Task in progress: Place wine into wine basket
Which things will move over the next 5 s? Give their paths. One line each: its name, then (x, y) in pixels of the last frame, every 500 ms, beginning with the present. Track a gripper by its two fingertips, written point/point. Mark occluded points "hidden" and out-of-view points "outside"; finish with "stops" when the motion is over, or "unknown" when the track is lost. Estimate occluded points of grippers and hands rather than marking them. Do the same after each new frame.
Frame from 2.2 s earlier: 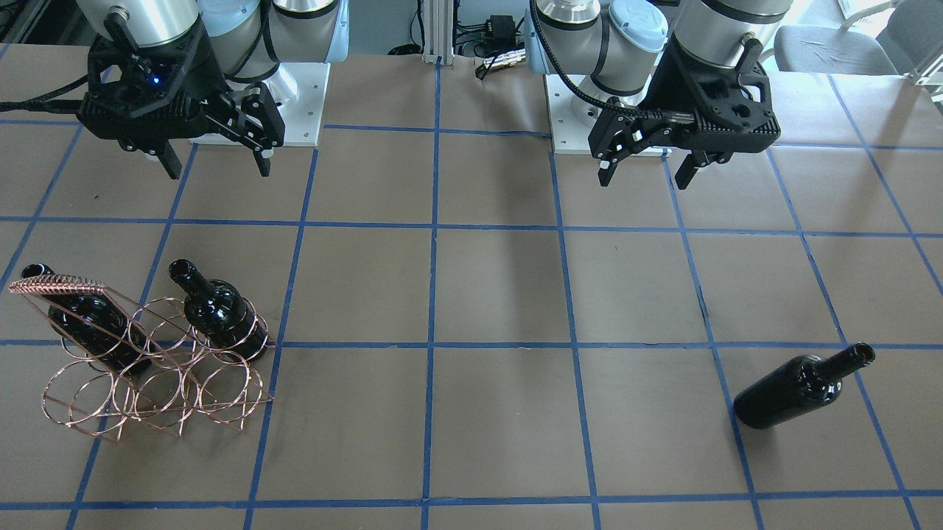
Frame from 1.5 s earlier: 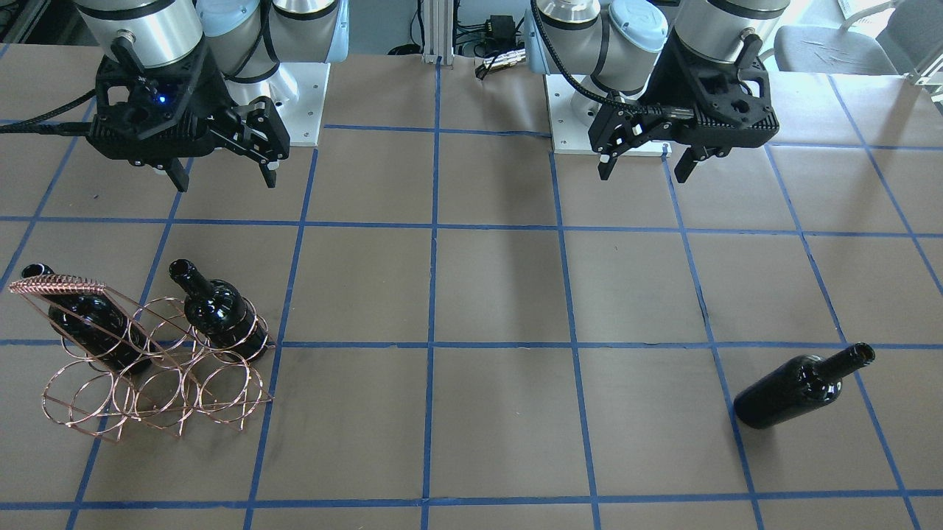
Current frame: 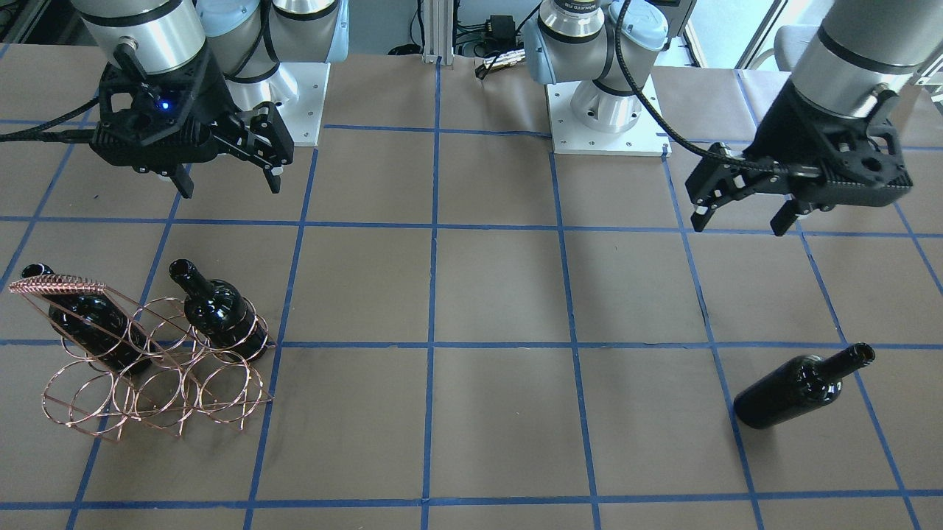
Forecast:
dark wine bottle: (799, 387) (799, 387) (799, 387) (799, 387) (799, 387) (799, 387) (799, 387) (796, 386) (791, 384) (786, 382) (713, 361)
robot's left gripper: (769, 231)/(696, 227) (875, 280)/(801, 276) (922, 335)/(847, 328) (909, 367)/(838, 358) (890, 378)/(823, 369) (883, 376)/(821, 368) (865, 372)/(819, 366) (859, 370)/(818, 364) (851, 370)/(829, 367) (856, 361)/(832, 359) (768, 338)/(744, 337)

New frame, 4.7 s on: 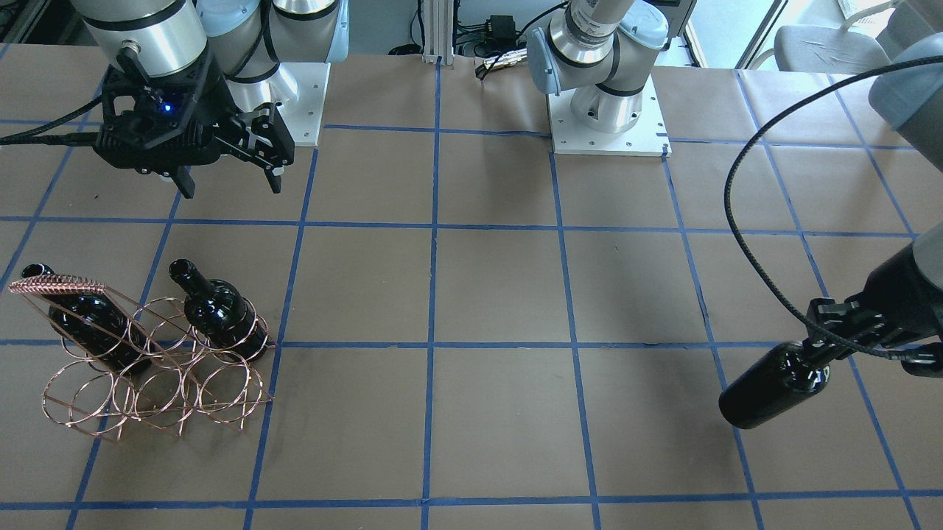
dark wine bottle: (784, 381) (659, 346) (554, 310) (487, 271) (473, 258) (467, 253) stops
robot's left gripper: (833, 353)/(808, 351) (714, 322)/(690, 320) (575, 278)/(553, 276) (508, 243)/(486, 240) (489, 228)/(468, 225) (485, 225)/(465, 221) (485, 222)/(454, 216) (520, 224)/(455, 212) (621, 245)/(548, 238) (726, 268)/(652, 265) (770, 274)/(698, 272)
robot's right gripper: (274, 190)/(193, 193) (274, 189)/(192, 193) (273, 190)/(192, 193) (273, 189)/(191, 193) (275, 190)/(195, 193) (276, 191)/(197, 194) (277, 191)/(197, 194) (277, 188)/(197, 191) (266, 165)/(182, 166) (281, 171)/(202, 171) (390, 178)/(317, 179)

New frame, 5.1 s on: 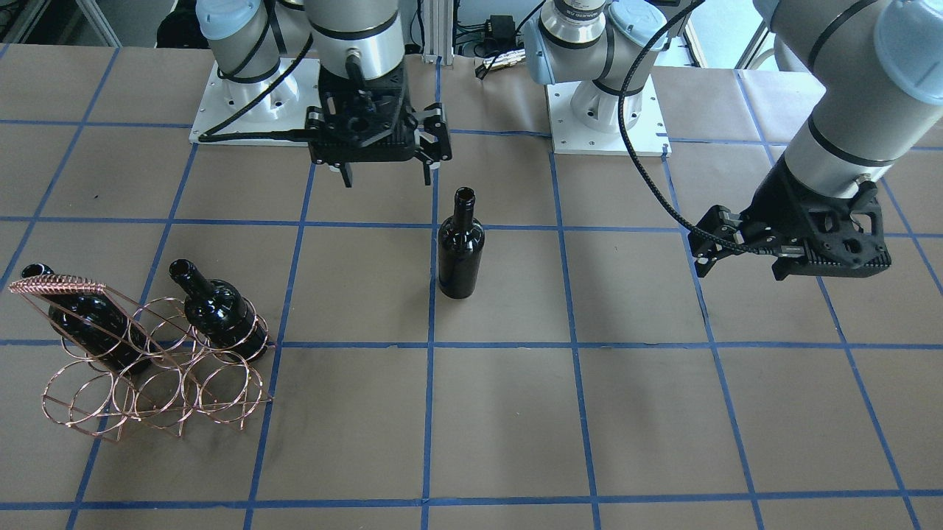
dark wine bottle: (461, 249) (461, 249) (461, 249) (461, 249) (461, 249) (449, 242) (407, 216) (357, 190) (239, 184) (166, 210) (94, 236)
robot's left gripper: (772, 275)/(701, 273) (767, 276)/(698, 274) (762, 277)/(694, 274) (759, 277)/(691, 274) (759, 277)/(691, 274) (759, 276)/(691, 273) (759, 276)/(691, 273) (753, 275)/(685, 272) (708, 253)/(638, 252) (685, 223)/(615, 220) (683, 218)/(613, 215)
robot's right gripper: (425, 184)/(353, 185) (495, 202)/(429, 195) (490, 213)/(429, 207) (489, 219)/(432, 215) (479, 220)/(440, 218) (474, 219)/(451, 219) (471, 215)/(450, 215) (364, 149)/(340, 148) (192, 110)/(162, 109) (84, 124)/(51, 123) (61, 175)/(28, 177)

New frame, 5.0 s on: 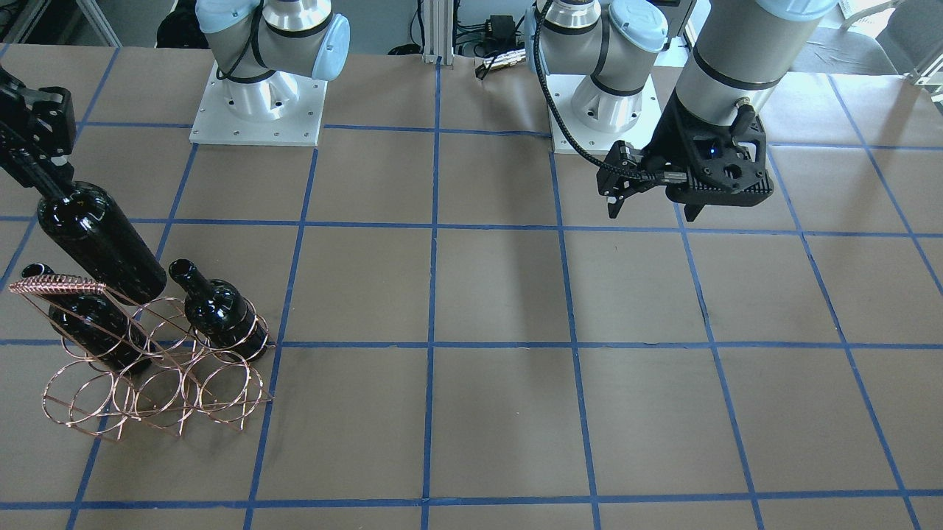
dark wine bottle: (94, 236) (101, 254) (107, 269) (111, 277) (116, 284) (118, 287) (120, 288) (126, 293) (135, 301) (143, 309) (147, 312)
robot's left gripper: (683, 218)/(613, 215) (678, 220)/(609, 217) (674, 219)/(605, 215) (676, 211)/(607, 207) (672, 207)/(602, 203) (668, 204)/(598, 200) (668, 205)/(598, 201) (668, 207)/(599, 202) stops
robot's right gripper: (61, 174)/(28, 176) (64, 196)/(31, 199) (69, 219)/(37, 221) (74, 228)/(43, 231) (78, 238)/(47, 240) (81, 241)/(50, 244) (82, 242)/(51, 245) (90, 247)/(59, 250) (98, 260)/(69, 263) (112, 279)/(84, 281) (125, 286)/(99, 289)

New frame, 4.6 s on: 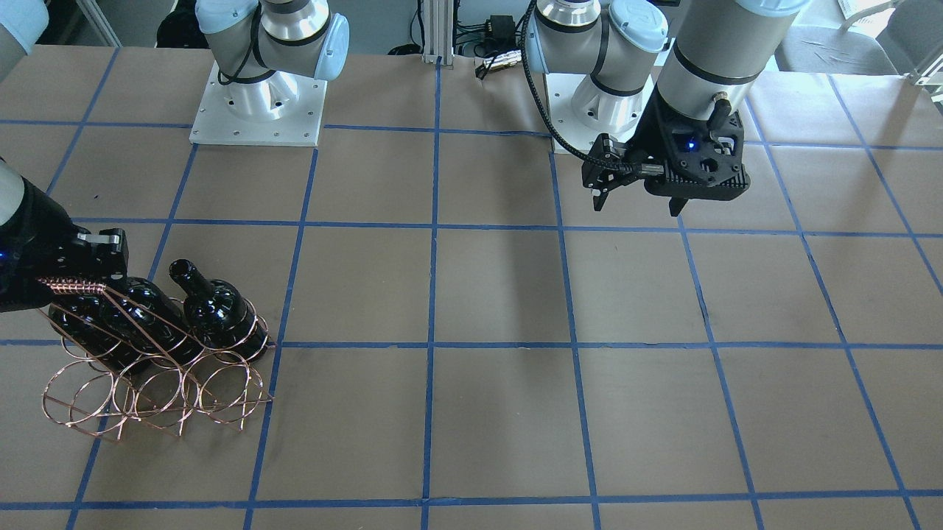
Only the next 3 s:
robot's right gripper: (114, 280)/(87, 283) (126, 287)/(100, 290) (136, 289)/(94, 293) (125, 276)/(42, 283) (168, 195)/(76, 199) (255, 178)/(170, 175) (259, 183)/(175, 179)

